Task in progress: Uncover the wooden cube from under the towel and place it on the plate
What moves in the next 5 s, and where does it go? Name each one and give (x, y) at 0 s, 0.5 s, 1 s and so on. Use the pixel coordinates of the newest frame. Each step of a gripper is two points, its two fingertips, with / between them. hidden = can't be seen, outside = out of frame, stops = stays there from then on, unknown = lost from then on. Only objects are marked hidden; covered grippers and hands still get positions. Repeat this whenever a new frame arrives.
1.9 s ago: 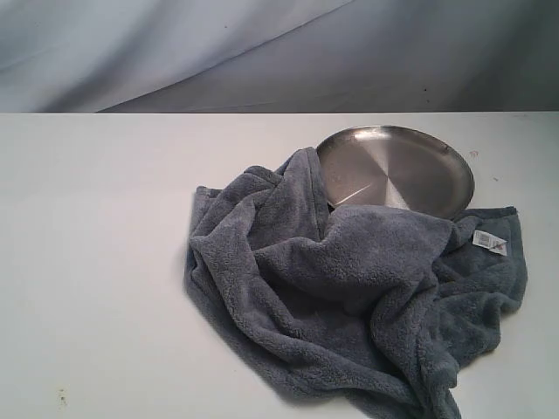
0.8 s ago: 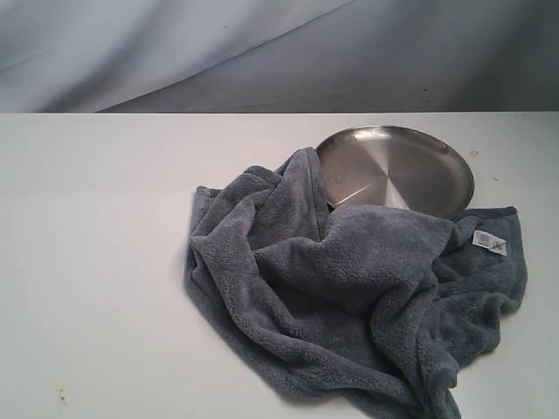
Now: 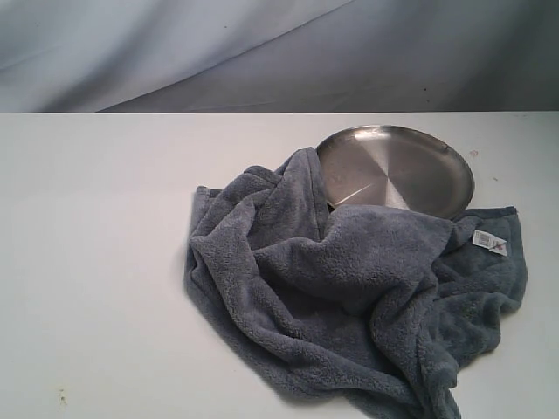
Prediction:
robot's right gripper: outside outside outside (406, 143)/(406, 143) (350, 163)/(350, 163) (363, 165)/(363, 165) (311, 168)/(311, 168) (256, 265)/(256, 265) (397, 299)/(397, 299) (493, 227)/(493, 227) (359, 180)/(359, 180)

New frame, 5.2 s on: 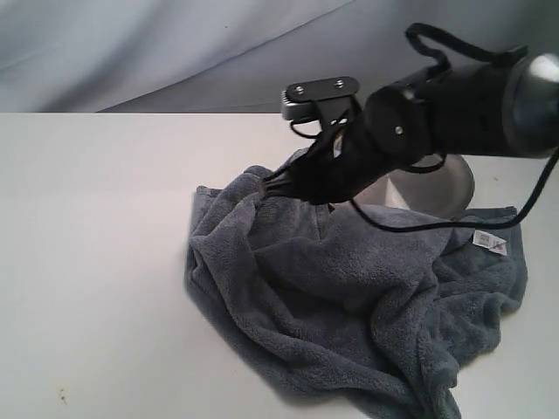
robot's right gripper: (302, 194)/(302, 194) (234, 300)/(234, 300) (367, 315)/(367, 315) (483, 257)/(483, 257) (408, 166)/(408, 166) (279, 205)/(279, 205) (290, 312)/(290, 312) (434, 293)/(434, 293) (449, 192)/(449, 192) (390, 231)/(416, 223) (372, 244)/(422, 223)

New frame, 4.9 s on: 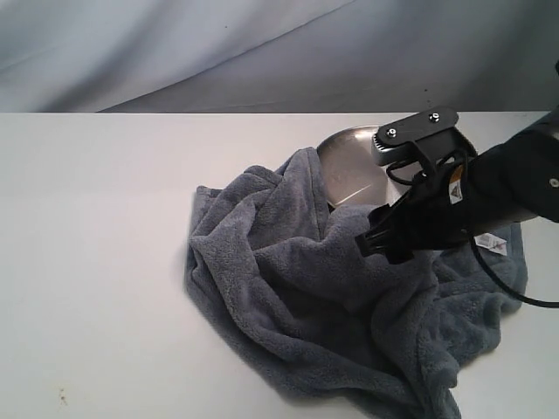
grey towel: (353, 286) (353, 286) (353, 286) (347, 288) (341, 290) (334, 293) (339, 300) stops
robot's right gripper: (373, 242)/(423, 221) (364, 248)/(411, 229) (380, 249)/(395, 243) (364, 239)/(365, 238) (356, 346)/(357, 345) (396, 379)/(397, 378) (429, 365)/(430, 364) (385, 350)/(411, 345) (349, 305)/(398, 296) (422, 256)/(477, 242) (406, 248)/(459, 239)

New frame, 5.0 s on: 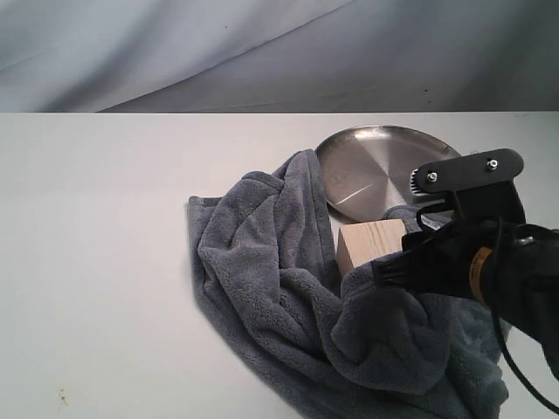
robot's right gripper: (406, 248)/(459, 239) (414, 261)/(437, 258) (452, 295)/(453, 295) (456, 336)/(464, 334) (427, 311)/(486, 303) (440, 403)/(457, 397) outside outside outside (432, 390)/(438, 388) (398, 362)/(403, 361)

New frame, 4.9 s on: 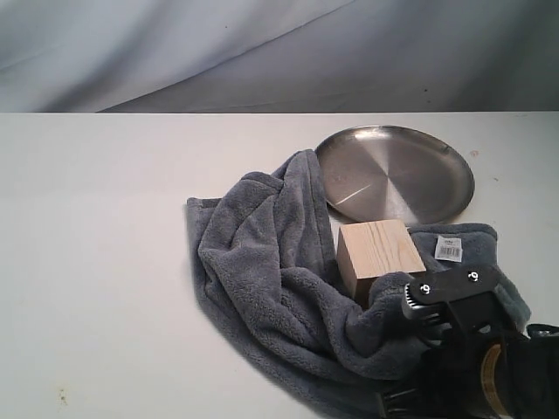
robot's right gripper: (418, 376)/(423, 375) (368, 313)/(396, 306) (359, 209)/(438, 189) (353, 208)/(432, 198) (359, 217)/(435, 206) (350, 221)/(422, 207) (337, 232)/(405, 220) (311, 234)/(374, 220) (330, 232)/(401, 212) (332, 247)/(409, 227) (333, 247)/(410, 227)

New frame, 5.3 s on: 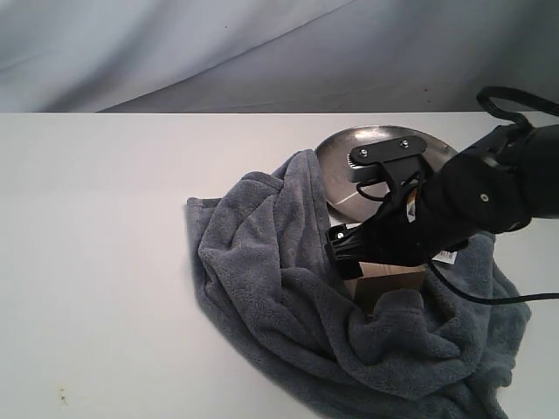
wooden cube: (380, 265) (380, 265) (377, 265) (369, 242) (379, 201) (389, 160) (377, 165) (370, 171) stops
robot's right gripper: (333, 265)/(409, 245) (335, 275)/(408, 255) (340, 270)/(401, 255) (332, 239)/(393, 226) (334, 220)/(394, 205) (362, 146)/(423, 140) (349, 157)/(401, 151) (340, 164)/(390, 158) (339, 157)/(391, 151) (379, 142)/(421, 131) (462, 22)/(478, 16)

